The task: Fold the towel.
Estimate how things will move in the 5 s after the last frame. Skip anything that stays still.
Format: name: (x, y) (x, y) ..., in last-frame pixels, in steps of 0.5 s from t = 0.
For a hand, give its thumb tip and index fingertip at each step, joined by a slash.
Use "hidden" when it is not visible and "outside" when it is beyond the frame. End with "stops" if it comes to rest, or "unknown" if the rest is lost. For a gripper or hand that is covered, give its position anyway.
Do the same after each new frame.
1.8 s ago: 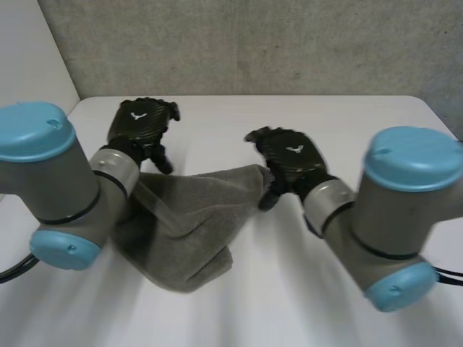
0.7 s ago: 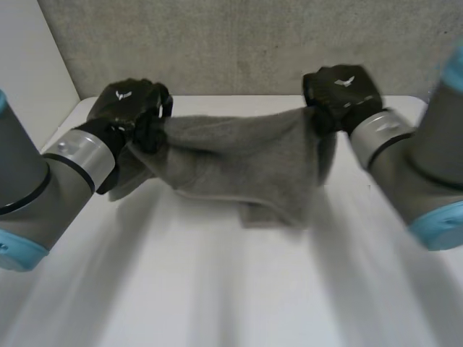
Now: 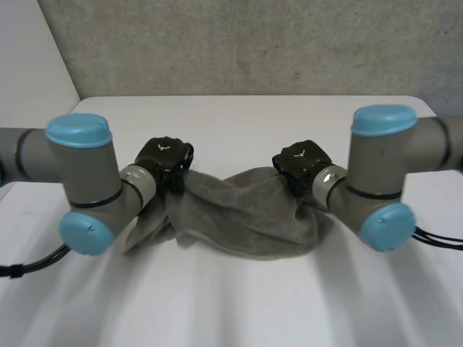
grey towel: (228, 213) (228, 203) (227, 202) (226, 201) (236, 179) (246, 157) (231, 113) (223, 116) (230, 147) (236, 169) (240, 179)
left robot hand: (179, 188)/(185, 170) (168, 169)/(182, 108) (171, 196)/(187, 151) (174, 223)/(192, 194) (158, 189)/(177, 160) (142, 154)/(162, 126) (124, 86)/(138, 58) (127, 109)/(141, 82) (131, 169)/(151, 138) (125, 205)/(152, 166) (125, 219)/(151, 187)
right robot hand: (297, 192)/(279, 172) (318, 166)/(298, 107) (315, 197)/(294, 156) (311, 228)/(291, 205) (331, 178)/(311, 152) (351, 128)/(332, 99) (355, 65)/(337, 36) (342, 99)/(323, 69) (342, 165)/(323, 133) (353, 206)/(335, 174) (357, 223)/(339, 190)

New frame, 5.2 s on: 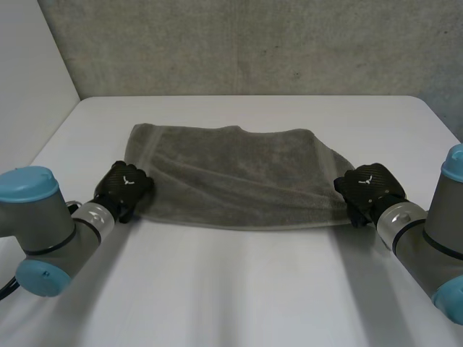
grey towel: (240, 179) (241, 179) (246, 180) (251, 181) (252, 181) (248, 177) (245, 175) (257, 137) (247, 187) (246, 81) (248, 123)
left robot hand: (127, 218)/(150, 194) (118, 205)/(140, 171) (115, 196)/(132, 169) (112, 188)/(125, 166) (111, 186)/(123, 166) (110, 186)/(121, 166) (108, 186)/(119, 167) (61, 140)/(74, 112) (74, 153)/(86, 128) (64, 35)/(72, 11) (83, 84)/(93, 61)
right robot hand: (357, 223)/(339, 190) (349, 217)/(336, 189) (357, 242)/(342, 199) (365, 267)/(349, 209) (359, 256)/(346, 212) (360, 231)/(350, 196) (371, 220)/(358, 190) (434, 132)/(417, 96) (405, 162)/(383, 137) (431, 33)/(420, 1) (412, 83)/(399, 55)

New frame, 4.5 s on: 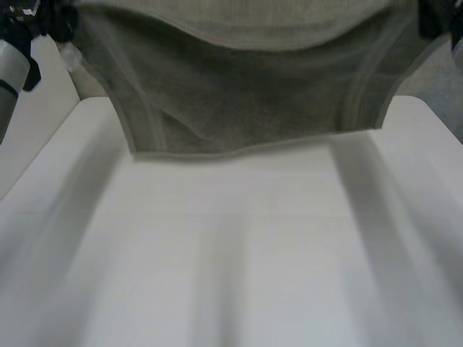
grey towel: (246, 81) (248, 123) (251, 164) (253, 197) (253, 197) (253, 197) (253, 197) (272, 199) (320, 203) (287, 203) (272, 205)
left robot hand: (64, 35)/(72, 11) (83, 84)/(93, 61) (103, 132)/(114, 112) (122, 172)/(133, 148) (137, 174)/(150, 129) (138, 177)/(153, 114) (134, 208)/(150, 140) (139, 216)/(152, 144) (136, 210)/(149, 135) (148, 186)/(162, 106) (173, 189)/(191, 110)
right robot hand: (431, 33)/(420, 1) (412, 83)/(399, 55) (393, 133)/(379, 109) (376, 174)/(361, 150) (366, 176)/(352, 136) (369, 180)/(354, 129) (381, 224)/(364, 184) (402, 224)/(391, 190) (453, 185)/(451, 155) (265, 196)/(255, 175) (301, 218)/(274, 172)

